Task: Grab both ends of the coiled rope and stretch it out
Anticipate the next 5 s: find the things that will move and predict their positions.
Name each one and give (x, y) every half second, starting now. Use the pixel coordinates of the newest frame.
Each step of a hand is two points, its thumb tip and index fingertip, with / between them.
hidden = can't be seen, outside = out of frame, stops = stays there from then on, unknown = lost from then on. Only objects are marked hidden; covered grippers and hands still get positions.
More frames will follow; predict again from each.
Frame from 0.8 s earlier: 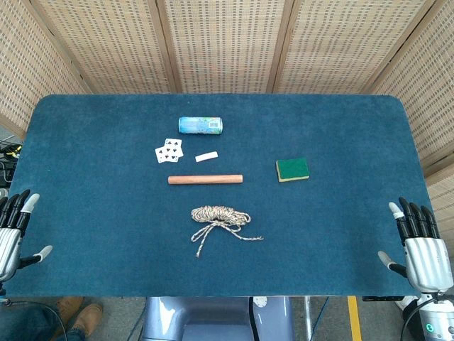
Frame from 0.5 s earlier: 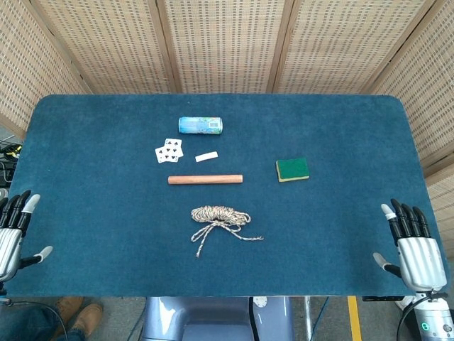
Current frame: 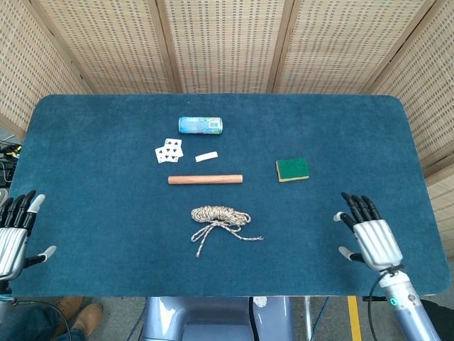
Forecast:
left robot hand: (55, 247)/(43, 195) (58, 247)/(49, 195) (60, 247)/(52, 196) (61, 247)/(53, 196) (61, 248)/(54, 196) (63, 248)/(56, 197) (77, 248)/(81, 201) (119, 245)/(133, 218) (163, 245)/(176, 232) (194, 248)/(203, 241) (205, 252)/(212, 247)
right robot hand: (340, 248)/(335, 218) (291, 241)/(285, 225) (264, 244)/(259, 231) (261, 244)/(257, 234) (258, 242)/(255, 236) (255, 239)/(253, 234) (257, 234)/(254, 229) stops

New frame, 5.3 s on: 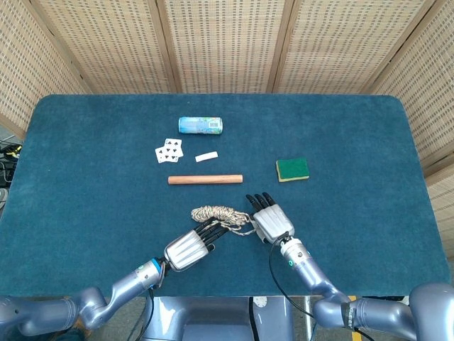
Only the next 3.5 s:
coiled beige rope: (221, 220) (221, 220) (221, 220) (221, 220) (221, 218) (217, 214) (201, 212) (197, 217)
left robot hand: (206, 253)/(213, 249) (209, 252)/(214, 250) (210, 252)/(214, 251) (209, 253)/(214, 251) (196, 242)/(199, 240) (137, 216)/(140, 212) (100, 211)/(103, 205) (90, 221)/(98, 184)
right robot hand: (255, 230)/(253, 226) (256, 229)/(254, 226) (257, 229)/(255, 226) (258, 229)/(255, 226) (260, 227)/(258, 222) (279, 214)/(277, 209) (308, 210)/(306, 204) (315, 218)/(309, 182)

